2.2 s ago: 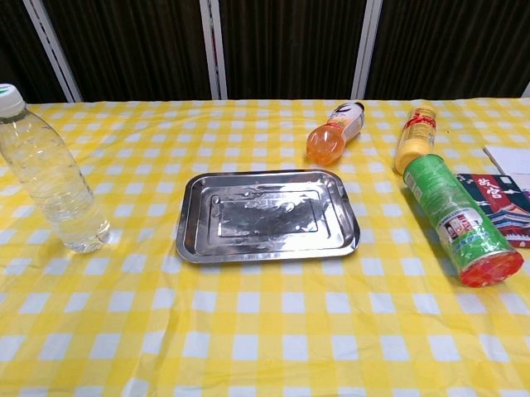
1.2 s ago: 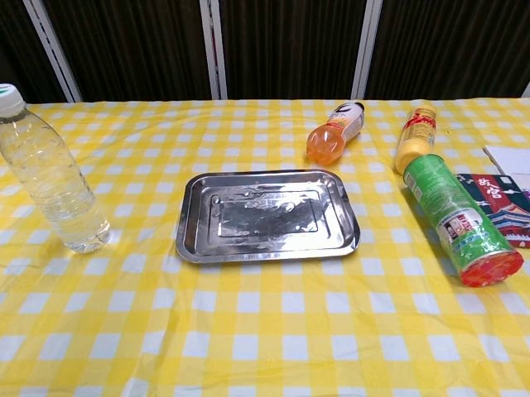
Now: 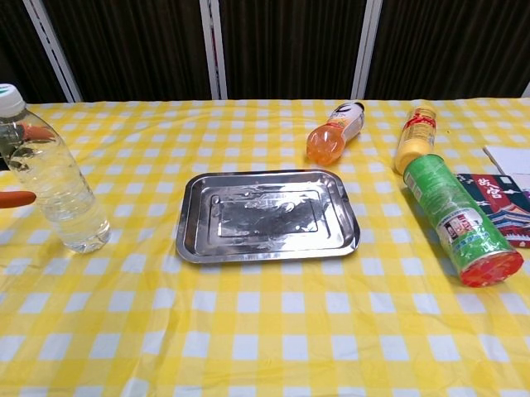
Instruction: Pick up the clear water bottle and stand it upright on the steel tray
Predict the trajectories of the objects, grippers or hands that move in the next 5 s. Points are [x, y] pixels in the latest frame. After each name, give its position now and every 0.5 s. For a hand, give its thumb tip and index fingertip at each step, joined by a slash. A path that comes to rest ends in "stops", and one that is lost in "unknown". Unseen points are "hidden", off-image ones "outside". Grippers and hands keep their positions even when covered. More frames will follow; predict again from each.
clear water bottle with white cap: [51, 175] [51, 175] [65, 168] [62, 158] [54, 124] [75, 32] [37, 17] [13, 106] [38, 44] [26, 16] [13, 68]
robot hand with orange fingertips: [35, 197]/[55, 135] [66, 207]/[84, 157] [84, 195]/[100, 161] [83, 183]/[96, 155] [79, 154]/[93, 124] outside outside [22, 132]/[36, 110] [41, 28]/[54, 22] outside [18, 104]/[32, 80]

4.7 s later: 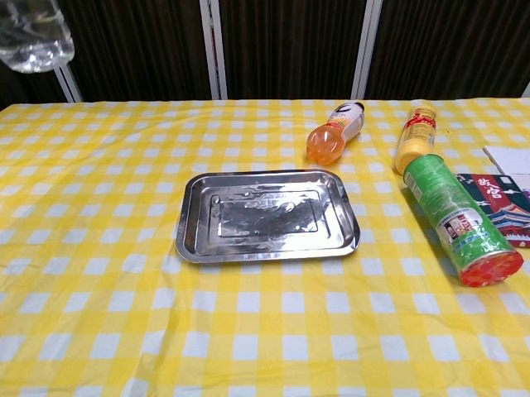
clear water bottle with white cap: [17, 12] [10, 106] [54, 91] [132, 101] hidden hidden [148, 60] hidden [76, 82] [186, 102] [254, 128]
robot hand with orange fingertips: outside [18, 104]/[32, 80] [79, 108]/[90, 83] [156, 122]/[161, 93] outside outside [174, 75]/[180, 42] outside [101, 101]/[111, 75] [208, 126]/[211, 100] [275, 154]/[272, 126]

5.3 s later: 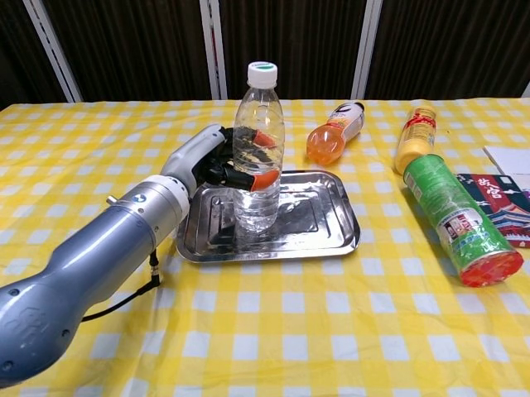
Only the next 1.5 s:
robot hand with orange fingertips: [278, 173]/[275, 145] [286, 180]/[281, 138] [276, 189]/[264, 126] [181, 147]/[179, 73]

